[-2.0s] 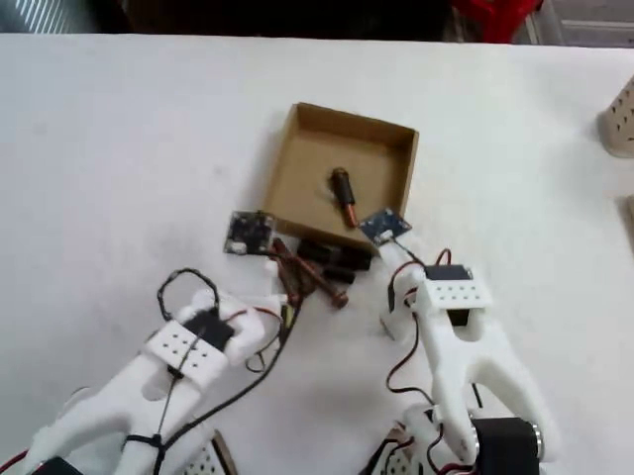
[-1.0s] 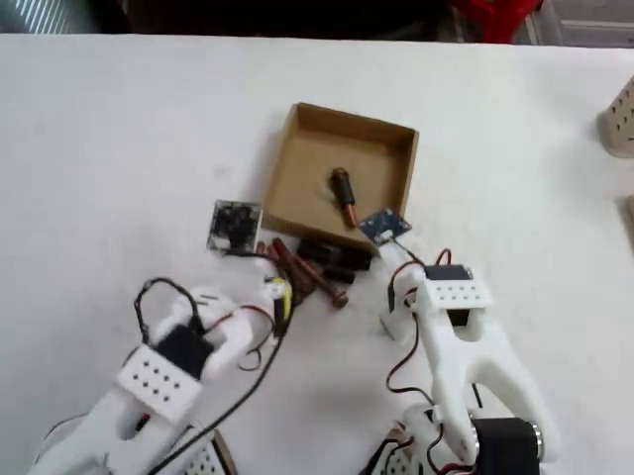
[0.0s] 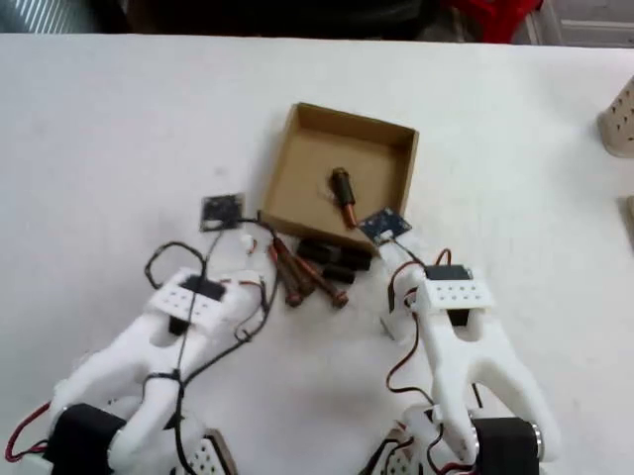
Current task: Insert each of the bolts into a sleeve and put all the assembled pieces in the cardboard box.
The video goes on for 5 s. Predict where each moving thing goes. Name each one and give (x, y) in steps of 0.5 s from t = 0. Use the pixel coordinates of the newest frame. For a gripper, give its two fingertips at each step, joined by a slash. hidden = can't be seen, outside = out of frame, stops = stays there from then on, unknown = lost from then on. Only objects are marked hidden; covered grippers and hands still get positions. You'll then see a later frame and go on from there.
copper bolt: (241, 265) (214, 246) (209, 239) (202, 217) (203, 216) (204, 220) (207, 232) (210, 243) (212, 250) (213, 254) (213, 255)
left gripper: (234, 264)/(246, 269) (197, 246)/(204, 257) (191, 238)/(197, 250) (188, 211)/(189, 224) (188, 215)/(205, 213) (190, 223)/(227, 203) (195, 226)/(224, 214) (200, 229)/(221, 226) (202, 231)/(223, 231) (202, 233)/(229, 233) (202, 237)/(232, 237)

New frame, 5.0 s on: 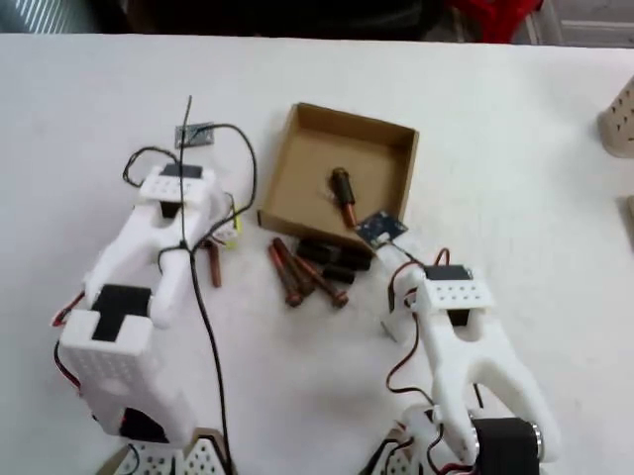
copper bolt: (213, 255) (214, 255) (210, 255) (204, 254) (203, 254) (203, 254) (203, 254) (203, 254) (203, 254) hidden (199, 189)
black sleeve: hidden hidden hidden hidden hidden (331, 241) (272, 229) (266, 235) (263, 255) (259, 260) (259, 260)
left gripper: (202, 237)/(232, 237) (204, 237)/(226, 237) (202, 238)/(218, 239) (198, 240)/(211, 241) (197, 241)/(210, 242) (197, 241)/(210, 242) (197, 241)/(210, 242) (197, 241)/(210, 242) (194, 230)/(207, 231) (191, 206)/(205, 206) (192, 190)/(209, 189)
right gripper: (397, 313)/(414, 303) (397, 313)/(414, 303) (393, 298)/(411, 291) (380, 278)/(400, 276) (351, 270)/(371, 267) (320, 243)/(341, 237) (259, 231)/(282, 222) (252, 237)/(276, 229) (250, 258)/(274, 251) (247, 263)/(269, 256) (247, 263)/(269, 256)

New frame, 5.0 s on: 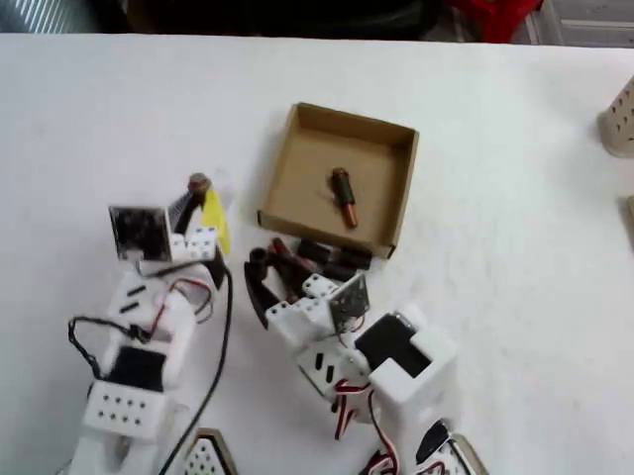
copper bolt: (199, 189) (204, 164) (229, 130) (237, 148) (242, 179) (245, 205) (243, 203) (247, 194) (252, 198) (252, 203) (253, 210)
left gripper: (192, 190)/(209, 189) (195, 166)/(217, 160) (221, 135)/(241, 128) (229, 153)/(249, 148) (233, 183)/(254, 180) (236, 208)/(257, 207) (236, 204)/(255, 203) (239, 195)/(258, 194) (244, 199)/(263, 199) (244, 203)/(263, 203) (245, 210)/(265, 211)

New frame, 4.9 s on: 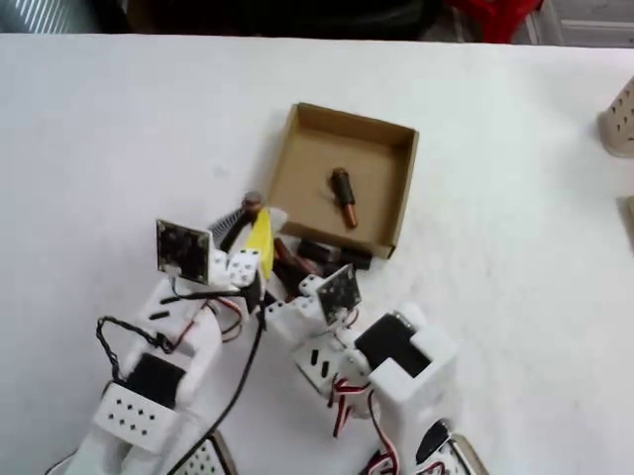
copper bolt: (253, 208) (254, 221) (255, 235) (258, 246) (259, 255) (260, 257) (280, 245) (317, 222) (358, 225) (373, 198) (372, 188)
black sleeve: hidden hidden hidden hidden (260, 265) (260, 265) (280, 251) (317, 227) (358, 228) hidden hidden
left gripper: (245, 208)/(265, 209) (246, 221)/(265, 222) (247, 234)/(266, 235) (236, 229)/(287, 233) (209, 201)/(295, 201) (157, 202)/(206, 183) (161, 267)/(178, 265) (181, 287)/(195, 288) (178, 290)/(192, 290) stops
right gripper: (247, 266)/(269, 260) (247, 266)/(270, 260) (248, 266)/(270, 260) (248, 266)/(271, 260) (248, 265)/(271, 259) (248, 265)/(271, 259) (267, 250)/(292, 245) (304, 231)/(328, 224) (346, 232)/(369, 226) (362, 194)/(384, 190) (360, 181)/(382, 178)

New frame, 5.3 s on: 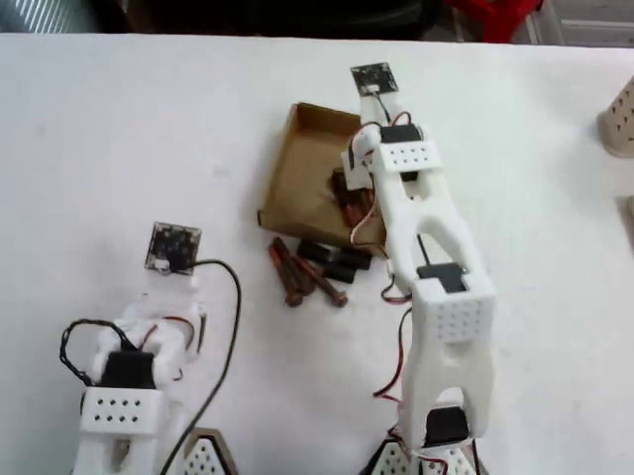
copper bolt: (364, 192) (369, 189) (375, 186) stops
black sleeve: (362, 184) hidden hidden hidden hidden (374, 175) stops
right gripper: (351, 187)/(372, 183) (355, 186)/(379, 181) (360, 185)/(386, 178) (349, 216)/(371, 204) (338, 246)/(355, 230) (328, 277)/(340, 256) (330, 280)/(341, 259) (332, 283)/(343, 261) stops

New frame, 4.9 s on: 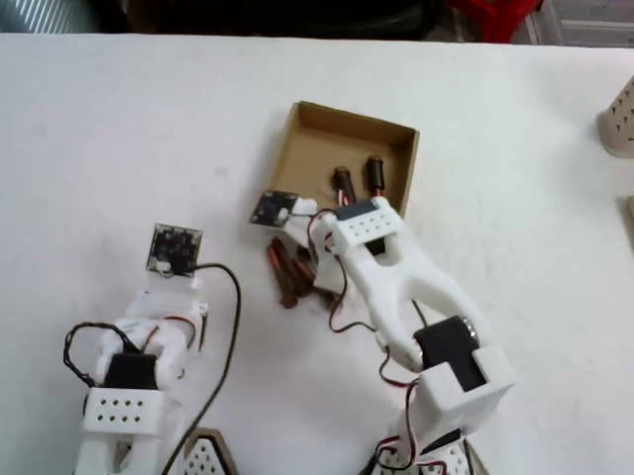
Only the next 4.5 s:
left gripper: (182, 293)/(196, 295) (182, 294)/(196, 295) (182, 294)/(196, 296) (182, 294)/(196, 296) (182, 293)/(196, 295) (182, 293)/(196, 295) (212, 276)/(224, 282) (274, 281)/(280, 295) (304, 292)/(303, 313) (311, 279)/(308, 302)
right gripper: (333, 285)/(343, 262) (332, 286)/(339, 265) (331, 285)/(338, 267) (336, 285)/(345, 267) (346, 285)/(357, 268) (378, 298)/(393, 284) (435, 299)/(453, 293) (477, 304)/(496, 303) stops

